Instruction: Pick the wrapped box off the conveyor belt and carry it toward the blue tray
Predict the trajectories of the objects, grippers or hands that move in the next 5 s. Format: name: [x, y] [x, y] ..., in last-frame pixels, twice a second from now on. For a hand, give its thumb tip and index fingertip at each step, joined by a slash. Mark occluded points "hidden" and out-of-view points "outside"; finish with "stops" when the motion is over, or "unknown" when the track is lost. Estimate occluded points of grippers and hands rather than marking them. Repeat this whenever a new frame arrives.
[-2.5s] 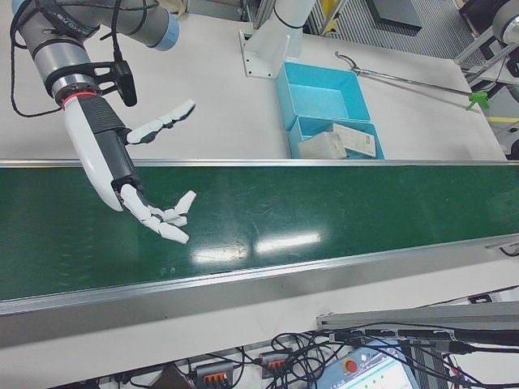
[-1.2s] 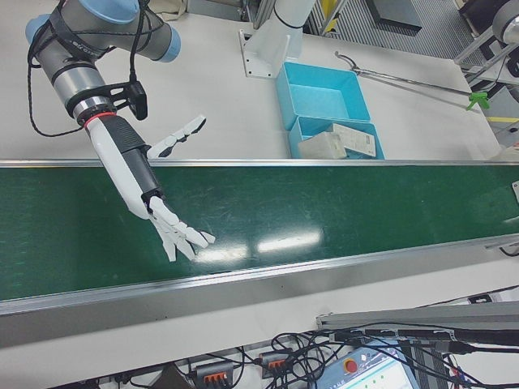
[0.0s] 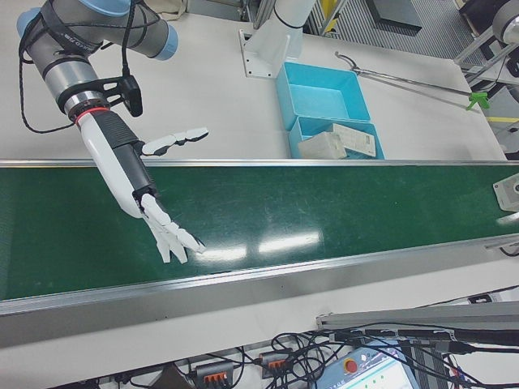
plastic-wrapped white box: [510, 192] [507, 192] [504, 191] [500, 190] [496, 189] [490, 189] [484, 189] [477, 189] [469, 189] [461, 190] [452, 190]
white five-fingered robot hand: [207, 130]/[204, 249] [207, 128]/[206, 247] [206, 126]/[207, 246] [206, 124]/[207, 245] [204, 123]/[206, 245] [205, 124]/[206, 245] [205, 124]/[206, 245] [207, 124]/[209, 243] [209, 125]/[212, 240] stops

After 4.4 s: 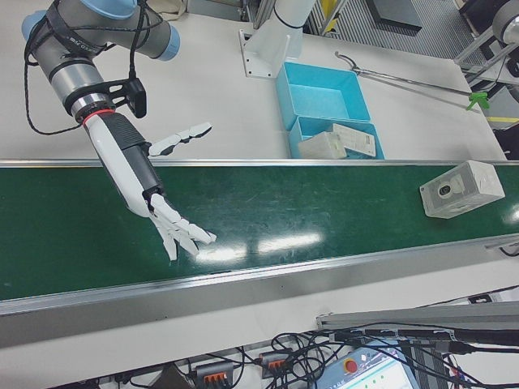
plastic-wrapped white box: [462, 190] [453, 190] [444, 190] [434, 191] [423, 191] [412, 191] [399, 192] [387, 192] [375, 192] [363, 193] [351, 193]
white five-fingered robot hand: [211, 126]/[215, 237] [209, 126]/[213, 240] [208, 126]/[212, 242] [207, 126]/[210, 243] [207, 126]/[210, 243] [206, 126]/[209, 243] [218, 130]/[223, 240] [231, 135]/[238, 236] [248, 139]/[257, 233] [272, 143]/[283, 231] [295, 147]/[310, 230]

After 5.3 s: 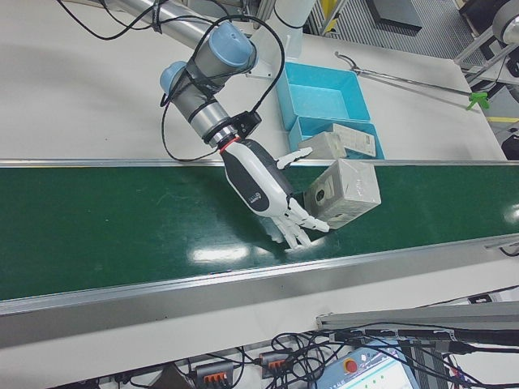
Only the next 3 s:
plastic-wrapped white box: [343, 194] [333, 190] [339, 162] [350, 128] [360, 94] [366, 101] [370, 120]
white five-fingered robot hand: [311, 150]/[328, 229] [317, 161]/[336, 222] [325, 138]/[345, 195] [333, 105]/[354, 161] [342, 71]/[364, 128] [354, 73]/[375, 126] [367, 84]/[388, 133]

